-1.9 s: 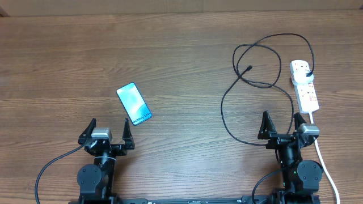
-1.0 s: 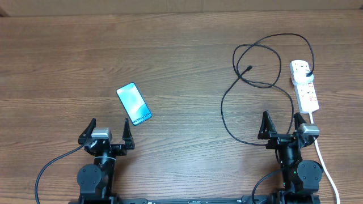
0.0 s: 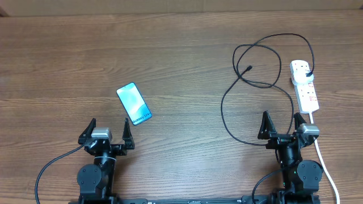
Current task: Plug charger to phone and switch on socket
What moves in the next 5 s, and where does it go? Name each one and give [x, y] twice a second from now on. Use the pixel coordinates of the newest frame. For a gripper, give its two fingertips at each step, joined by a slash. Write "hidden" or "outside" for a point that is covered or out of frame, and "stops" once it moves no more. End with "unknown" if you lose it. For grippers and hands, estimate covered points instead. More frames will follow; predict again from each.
robot's left gripper: [95, 120]/[126, 119] [95, 120]/[126, 119] [94, 118]/[125, 117] [77, 112]/[114, 112] [68, 97]/[108, 97] [78, 65]/[114, 65] [103, 84]/[133, 83] [111, 101]/[136, 90] [114, 107]/[138, 93] [118, 110]/[139, 94] [122, 110]/[143, 93]

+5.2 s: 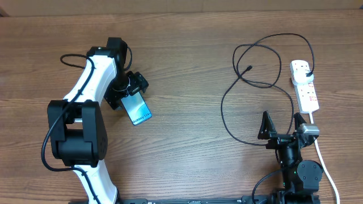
blue-screen smartphone: [134, 104] [134, 104] [134, 104] [134, 104] [134, 104] [134, 104] [134, 104] [134, 104] [135, 104] [136, 106] [144, 106]
robot's left gripper: [122, 107]/[143, 91] [119, 106]/[141, 92] [119, 106]/[141, 93] [121, 109]/[143, 96] [121, 109]/[143, 96] [122, 109]/[144, 98] [124, 111]/[146, 99] [125, 111]/[145, 100] [127, 110]/[143, 101] [129, 111]/[145, 103] [135, 111]/[152, 102]

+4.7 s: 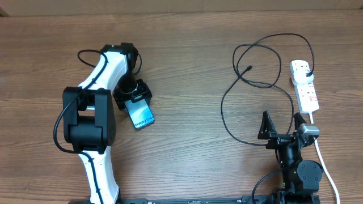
blue-screen smartphone: [137, 107] [149, 105] [166, 106] [169, 106] [171, 106] stops
robot's left gripper: [129, 112]/[146, 104] [143, 112]/[160, 103] [161, 112]/[175, 99] [165, 113]/[178, 98] stops
robot's right gripper: [267, 112]/[296, 113] [267, 112]/[296, 113] [267, 112]/[296, 113] [267, 112]/[296, 113] [267, 112]/[296, 113] [250, 120]/[266, 116] [244, 125]/[255, 124] [237, 117]/[251, 113] [190, 129]/[213, 125] [167, 118]/[192, 117] [163, 113]/[178, 113]

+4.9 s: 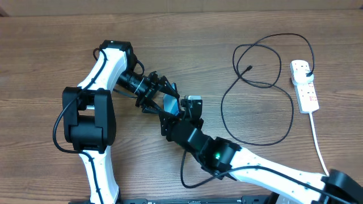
blue-screen smartphone: [172, 106] [171, 106] [170, 106] [192, 96] [222, 101] [202, 104] [183, 108] [172, 113] [174, 113] [175, 112] [170, 112]
robot's left gripper: [167, 112]/[178, 97] [167, 112]/[178, 97] [166, 111]/[178, 94] [150, 94]/[163, 72] [98, 101]/[125, 88] [133, 123]/[138, 104] [160, 120]/[159, 98] [163, 118]/[161, 100] [164, 110]/[162, 98] [169, 107]/[169, 104] [168, 106]/[168, 105]
robot's right gripper: [163, 113]/[180, 113] [165, 111]/[173, 111] [172, 110]/[174, 110] [191, 102]/[191, 102] [231, 109]/[231, 109] [208, 109]/[208, 109] [183, 109]/[183, 109] [178, 115]/[178, 115] [176, 114]/[176, 114] stops

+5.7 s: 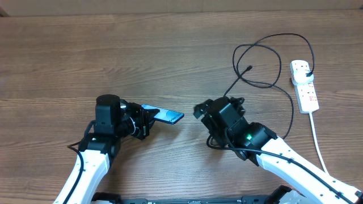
blue-screen smartphone: [160, 114] [168, 104] [180, 93] [181, 92] [184, 93] [185, 93] [185, 93] [185, 93] [185, 93] [184, 88] [184, 86]
black charger cable: [265, 82] [265, 82] [265, 82] [265, 82] [265, 82] [265, 82] [265, 83] [265, 83] [265, 83] [268, 85] [266, 93]
robot's left gripper: [157, 112]/[157, 112] [170, 94]/[170, 94] [183, 88]/[183, 88] [183, 89]/[184, 88] [186, 90]/[187, 90] [186, 90]/[187, 90] [186, 90]/[186, 90] [186, 90]/[186, 90] [186, 90]/[186, 90] [187, 83]/[187, 83] [187, 82]/[187, 82]
robot's right gripper: [197, 108]/[214, 128] [221, 99]/[244, 114] [248, 67]/[264, 77] [241, 62]/[252, 68] [242, 71]/[250, 76] [241, 73]/[248, 78] [242, 76]/[245, 78] [242, 76]/[243, 77] [243, 69]/[243, 69] [249, 61]/[249, 61] [251, 112]/[251, 112]

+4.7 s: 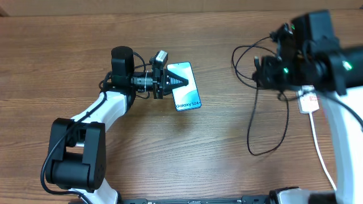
black charger cable: [269, 86] [264, 98] [257, 102] stops
robot's right gripper: [256, 78]/[256, 78] [234, 129]/[234, 129] [197, 137]/[197, 137] [192, 131]/[192, 131] [196, 125]/[196, 125] [195, 127]/[195, 127] [195, 126]/[195, 126] [195, 126]/[195, 126] [194, 125]/[194, 125] stops

